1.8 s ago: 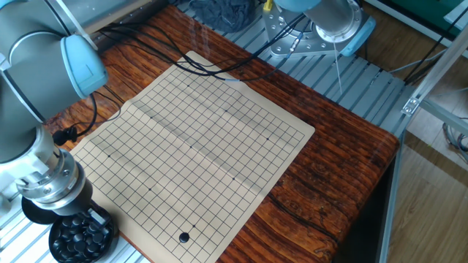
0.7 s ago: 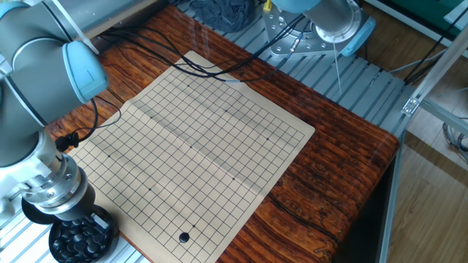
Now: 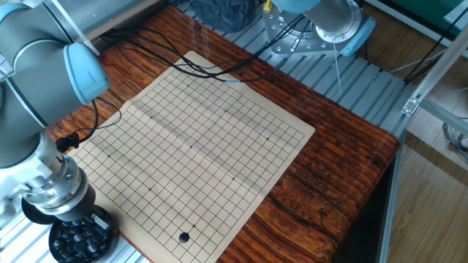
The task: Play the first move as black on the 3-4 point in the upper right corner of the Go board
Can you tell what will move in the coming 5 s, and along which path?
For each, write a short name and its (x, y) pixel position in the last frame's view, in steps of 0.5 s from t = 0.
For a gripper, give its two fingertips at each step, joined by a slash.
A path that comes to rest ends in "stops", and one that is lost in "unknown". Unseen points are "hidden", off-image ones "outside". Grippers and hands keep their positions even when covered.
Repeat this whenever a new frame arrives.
black Go stone: (98, 229) (95, 226) (94, 223) (99, 219) (109, 217) (120, 219) (130, 223) (137, 226) (140, 225) (137, 220) (135, 216)
gripper: (108, 231)/(105, 229) (106, 229)/(103, 227) (101, 225)/(99, 223) (101, 219)/(99, 218) (111, 215)/(110, 214) (122, 216)/(122, 216) (131, 219)/(131, 219) (140, 223)/(140, 223) (141, 222)/(140, 221) (135, 213)/(135, 213) (128, 209)/(127, 209)

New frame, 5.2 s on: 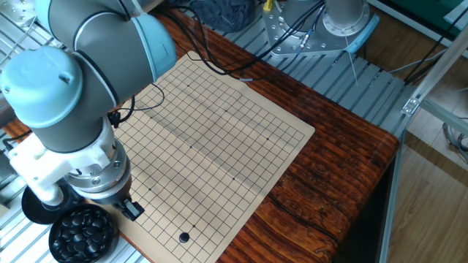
black Go stone: (134, 216) (145, 220) (159, 226) (172, 231) (182, 238) (190, 240) (198, 241) (199, 244) (200, 243) (201, 241) (203, 240)
gripper: (127, 210)/(127, 209) (135, 212)/(134, 212) (153, 220)/(152, 219) (167, 226)/(167, 226) (178, 234)/(178, 233) (187, 237)/(187, 236) (197, 239)/(197, 239) (198, 245)/(197, 244) (199, 243)/(199, 242) (203, 239)/(203, 239) (203, 239)/(202, 239)

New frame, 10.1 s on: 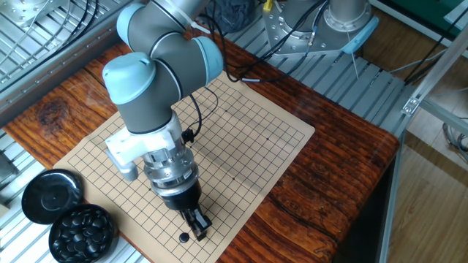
gripper: (203, 238)/(201, 236) (205, 240)/(201, 236) (205, 242)/(200, 236) (202, 240)/(195, 234) (200, 239)/(192, 232) (201, 238)/(193, 231) (202, 239)/(192, 231) (199, 240)/(189, 231) (197, 228)/(191, 223) (186, 214)/(186, 213) (165, 196)/(164, 196)

